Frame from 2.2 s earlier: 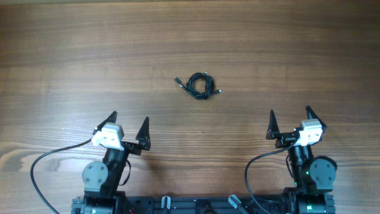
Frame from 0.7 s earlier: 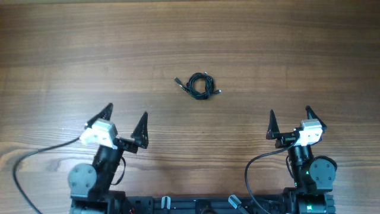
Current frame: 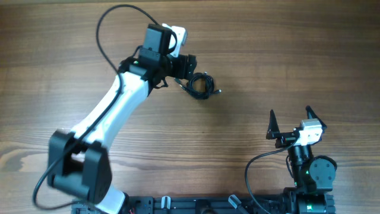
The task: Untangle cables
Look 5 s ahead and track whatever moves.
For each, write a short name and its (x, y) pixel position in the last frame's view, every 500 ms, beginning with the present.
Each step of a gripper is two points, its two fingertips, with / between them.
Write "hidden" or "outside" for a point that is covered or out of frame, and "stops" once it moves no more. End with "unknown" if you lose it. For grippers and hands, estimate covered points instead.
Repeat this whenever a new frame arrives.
tangled black cable bundle: (199, 86) (190, 84) (170, 90) (159, 96) (162, 98) (166, 99) (171, 100) (173, 95) (176, 89) (177, 84) (177, 82)
robot's left gripper: (173, 57)/(196, 63) (190, 80)/(194, 82) (144, 101)/(167, 87) (144, 102)/(154, 99) (161, 111)/(165, 106) (147, 93)/(166, 91) (160, 98)/(161, 98) (158, 97)/(158, 97) (163, 92)/(163, 92) (165, 91)/(166, 91) (166, 89)/(166, 89)
robot's right gripper: (273, 110)/(306, 107) (273, 110)/(306, 107) (273, 110)/(306, 107) (273, 110)/(306, 107) (273, 110)/(306, 107) (273, 110)/(306, 107) (273, 110)/(306, 107) (273, 110)/(306, 107) (273, 110)/(305, 108) (267, 112)/(285, 114) (238, 97)/(248, 96)

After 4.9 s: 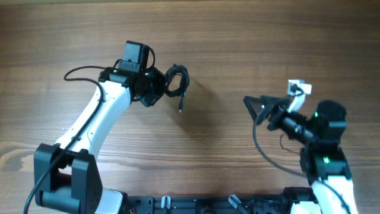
tangled black cable bundle: (177, 83) (183, 83) (192, 87) (197, 88) (209, 93) (216, 94) (215, 87) (218, 85) (225, 93) (214, 83) (224, 93)
robot's left gripper: (166, 89)/(166, 89) (173, 90)/(173, 89) (185, 95)/(185, 94) (181, 88)/(181, 88) (195, 92)/(195, 92) (213, 91)/(213, 91) (199, 80)/(199, 80) (202, 81)/(202, 81) (228, 91)/(229, 91) (198, 67)/(198, 67) (218, 83)/(218, 83)
robot's right gripper: (245, 98)/(261, 97) (193, 109)/(199, 106) (200, 101)/(200, 101) (201, 98)/(201, 98) (214, 98)/(214, 98) (216, 89)/(221, 94) (204, 98)/(211, 103) (219, 93)/(219, 93) (226, 97)/(226, 97) (241, 82)/(250, 95) (232, 96)/(238, 90)

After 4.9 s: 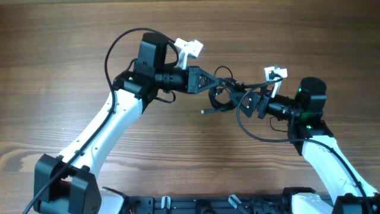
tangled black cable bundle: (224, 94) (224, 92) (224, 89) (213, 84) (216, 84) (215, 89) (204, 77) (200, 81) (218, 105) (219, 97) (221, 93)
robot's left gripper: (217, 81)/(217, 81) (202, 88)/(219, 86) (216, 88)/(217, 88) (204, 84)/(205, 84) (209, 84)/(210, 83) (210, 87)/(211, 87) (193, 76)/(194, 75) (194, 82)/(195, 81) (216, 101)/(217, 101) (197, 70)/(217, 78) (196, 80)/(203, 76)
robot's right gripper: (231, 94)/(241, 87) (234, 93)/(235, 93) (232, 94)/(237, 93) (223, 97)/(227, 91) (217, 100)/(221, 97) (235, 102)/(237, 103) (232, 90)/(241, 100) (229, 88)/(241, 97) (226, 103)/(231, 96) (230, 97)/(230, 97) (232, 94)/(233, 94)

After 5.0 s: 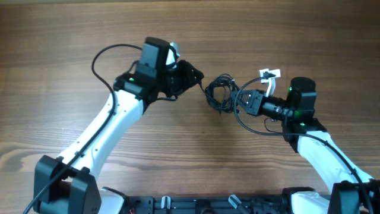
tangled black cable bundle: (221, 93) (221, 93) (222, 91) (218, 96) (214, 102) (209, 114) (199, 108) (187, 90) (182, 80) (187, 81) (197, 85)
robot's left gripper: (196, 80)/(203, 76) (188, 88)/(198, 78) (197, 91)/(205, 79) (200, 82)/(203, 77) (166, 63)/(178, 60) (193, 96)/(199, 108) (201, 114)/(201, 114) (160, 72)/(161, 72) (173, 79)/(174, 78) (173, 79)/(173, 79) (197, 82)/(197, 82)
robot's right gripper: (232, 94)/(233, 94) (232, 94)/(233, 94) (232, 89)/(232, 90) (230, 92)/(230, 92) (226, 103)/(226, 103) (214, 116)/(214, 116) (215, 118)/(213, 115) (184, 107)/(192, 107) (180, 99)/(182, 102) (196, 96)/(196, 96) (197, 103)/(197, 103)

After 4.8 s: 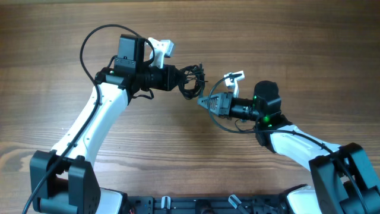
tangled black cable bundle: (192, 82) (205, 89) (207, 82) (208, 77) (217, 94) (223, 97) (221, 90) (209, 80) (202, 75) (203, 79) (205, 83)
robot's left gripper: (184, 77)/(185, 77) (200, 84)/(201, 84) (207, 87)/(208, 87) (194, 64)/(194, 64) (204, 87)/(204, 87) (207, 91)/(215, 93) (215, 92)/(216, 92) (190, 77)/(190, 77) (199, 84)/(199, 84) (188, 85)/(188, 84) (201, 95)/(201, 95)
robot's right gripper: (198, 101)/(198, 101) (204, 98)/(204, 98) (206, 89)/(206, 90) (228, 83)/(233, 86) (228, 99)/(232, 86) (226, 92)/(226, 91) (227, 90)/(227, 91) (209, 98)/(217, 91) (215, 83)/(215, 82) (240, 93)/(242, 84) (222, 93)/(226, 88)

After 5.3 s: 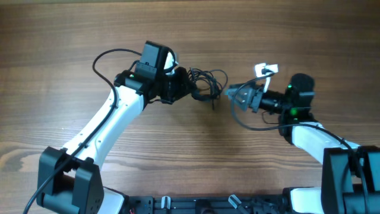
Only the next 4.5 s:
tangled black cable bundle: (205, 85) (222, 95) (225, 103) (222, 108) (224, 104) (227, 99) (226, 99) (227, 100) (228, 100) (231, 99)
robot's left gripper: (195, 88)/(195, 88) (204, 98)/(204, 98) (216, 91)/(216, 91) (211, 109)/(212, 109) (191, 87)/(216, 95) (203, 91)/(212, 88) (200, 103)/(200, 103) (198, 98)/(207, 94) (202, 97)/(209, 94) (210, 98)/(215, 97)
robot's right gripper: (225, 91)/(230, 87) (239, 73)/(239, 73) (229, 71)/(229, 71) (235, 88)/(242, 84) (223, 96)/(223, 96) (225, 90)/(225, 90) stops

